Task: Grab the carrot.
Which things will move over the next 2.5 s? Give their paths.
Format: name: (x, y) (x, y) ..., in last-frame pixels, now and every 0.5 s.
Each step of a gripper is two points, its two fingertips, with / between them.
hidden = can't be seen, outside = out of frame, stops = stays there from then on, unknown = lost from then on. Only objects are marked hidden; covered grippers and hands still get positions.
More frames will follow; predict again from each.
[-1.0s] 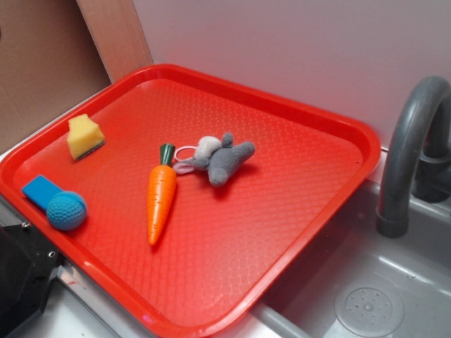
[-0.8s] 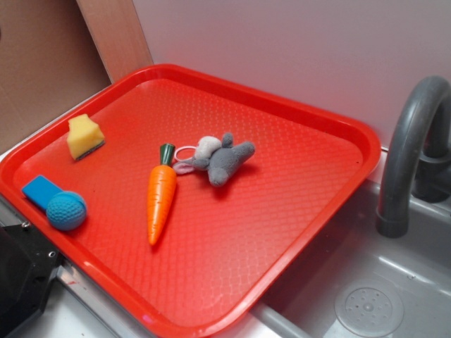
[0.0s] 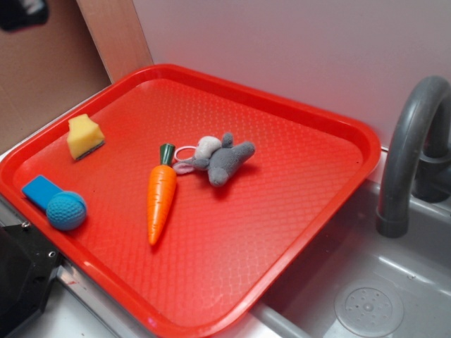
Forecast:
orange toy carrot: (161, 192) (161, 192) (161, 192) (169, 191) (162, 169) (132, 113)
gray plush bunny: (217, 159) (217, 159) (217, 159) (217, 157) (218, 153) (221, 143)
robot's right gripper: outside/(48, 21) (73, 68)/(132, 43) (139, 139)/(194, 130) (159, 180)/(208, 178) (167, 188)/(203, 186) (133, 133)/(172, 127)

